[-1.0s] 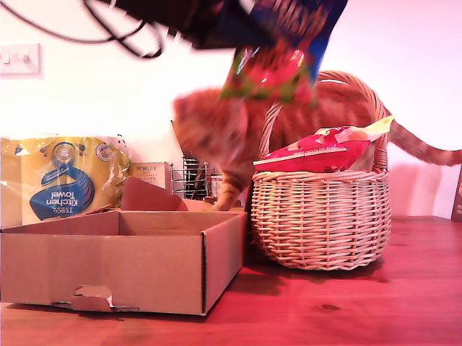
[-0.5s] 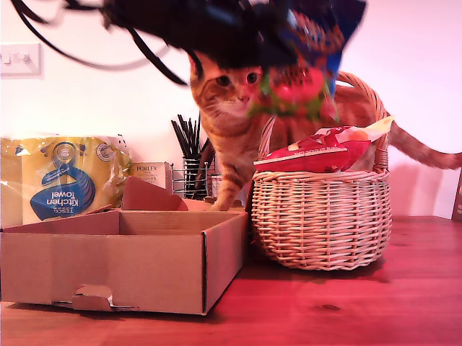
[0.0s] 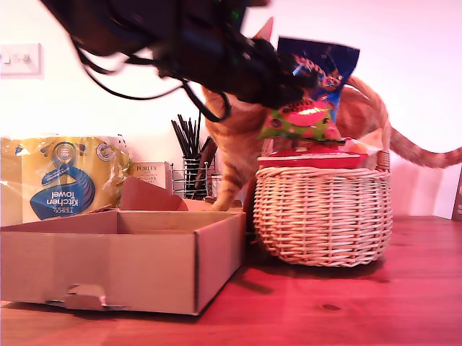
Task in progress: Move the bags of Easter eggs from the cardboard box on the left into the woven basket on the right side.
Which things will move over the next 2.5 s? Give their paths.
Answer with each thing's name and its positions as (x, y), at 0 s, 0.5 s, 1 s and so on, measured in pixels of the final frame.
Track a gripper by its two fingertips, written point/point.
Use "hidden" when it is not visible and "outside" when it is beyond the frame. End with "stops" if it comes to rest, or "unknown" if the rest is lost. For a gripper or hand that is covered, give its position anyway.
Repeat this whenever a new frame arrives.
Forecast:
blue and green Easter egg bag: (310, 90) (312, 108) (312, 119) stops
red chocolate bag: (321, 156) (322, 161) (322, 165) stops
cardboard box: (121, 252) (116, 253) (111, 254) stops
black robot gripper: (303, 94)/(316, 81) (309, 116)/(320, 98) (314, 124)/(323, 95) (311, 111)/(316, 61) (268, 82)/(262, 28) (219, 48)/(200, 9)

